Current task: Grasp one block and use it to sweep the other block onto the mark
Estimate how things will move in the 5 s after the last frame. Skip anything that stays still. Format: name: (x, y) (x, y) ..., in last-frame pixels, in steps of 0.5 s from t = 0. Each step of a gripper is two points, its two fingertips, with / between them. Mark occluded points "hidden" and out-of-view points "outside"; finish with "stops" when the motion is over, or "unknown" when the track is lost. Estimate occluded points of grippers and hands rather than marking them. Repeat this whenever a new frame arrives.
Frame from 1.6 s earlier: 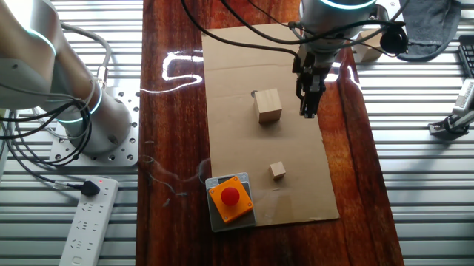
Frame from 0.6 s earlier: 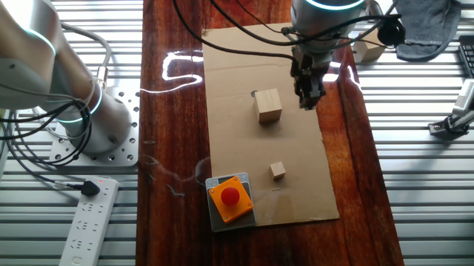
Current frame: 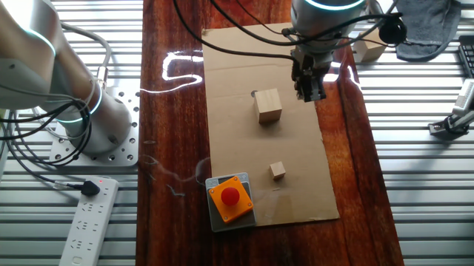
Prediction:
gripper: (302, 95)/(302, 97) (302, 96)/(302, 96) (303, 96)/(303, 96) (302, 96)/(302, 96) (301, 100)/(301, 100) (301, 115)/(301, 115) (300, 143)/(300, 143) (295, 161)/(295, 161) stops

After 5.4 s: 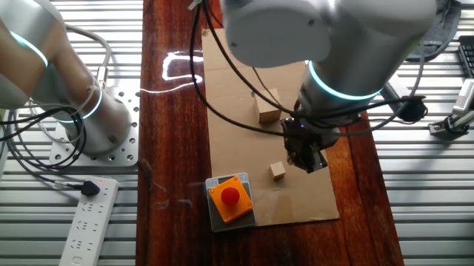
gripper: (293, 161)/(293, 161) (292, 161)/(292, 161) (291, 163)/(291, 163) (291, 183)/(291, 183) (288, 189)/(288, 189) (284, 189)/(284, 189) stops

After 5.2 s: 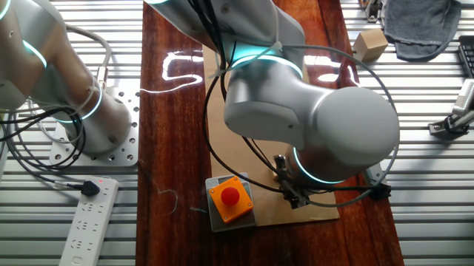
small wooden block: (279, 174) (279, 174) (278, 171) (276, 163) (274, 153) (273, 148) stops
gripper: (283, 187)/(283, 187) (283, 187)/(283, 187) (279, 184)/(279, 184) (277, 172)/(277, 172) (277, 161)/(277, 161) (281, 154)/(281, 154) stops

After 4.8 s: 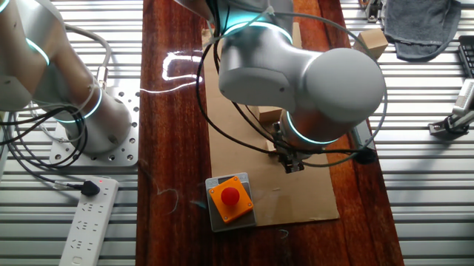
small wooden block: (273, 147) (273, 147) (272, 147) (271, 144) (270, 138) stops
gripper: (281, 154)/(281, 154) (280, 154)/(280, 154) (276, 151)/(276, 151) (271, 147)/(271, 147) (273, 142)/(273, 142) stops

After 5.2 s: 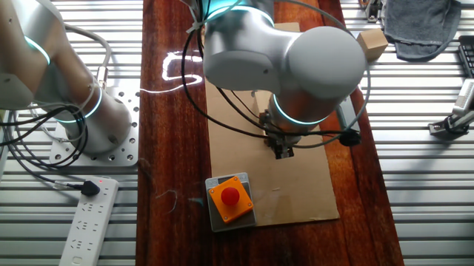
small wooden block: (270, 135) (269, 133) (269, 131) (268, 129) (268, 130) (269, 130) (268, 130) (264, 128) stops
gripper: (273, 142)/(273, 142) (272, 141)/(272, 141) (274, 125)/(274, 125) (276, 122)/(276, 122) (280, 129)/(280, 129) (278, 133)/(278, 133) (272, 138)/(272, 138) (267, 135)/(267, 135) (265, 131)/(265, 131) stops

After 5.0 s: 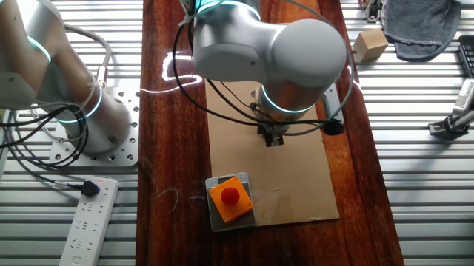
small wooden block: (263, 126) (261, 126) (263, 123) (264, 116) stops
large wooden block: (268, 102) (268, 101) (268, 100) (267, 93) stops
gripper: (265, 131)/(265, 131) (265, 131)/(265, 131) (266, 130)/(266, 130) (270, 113)/(270, 113) (281, 100)/(281, 100) (284, 96)/(284, 96) (284, 102)/(284, 102) (282, 109)/(282, 109) (280, 113)/(280, 113) (280, 115)/(280, 115) (282, 121)/(282, 121)

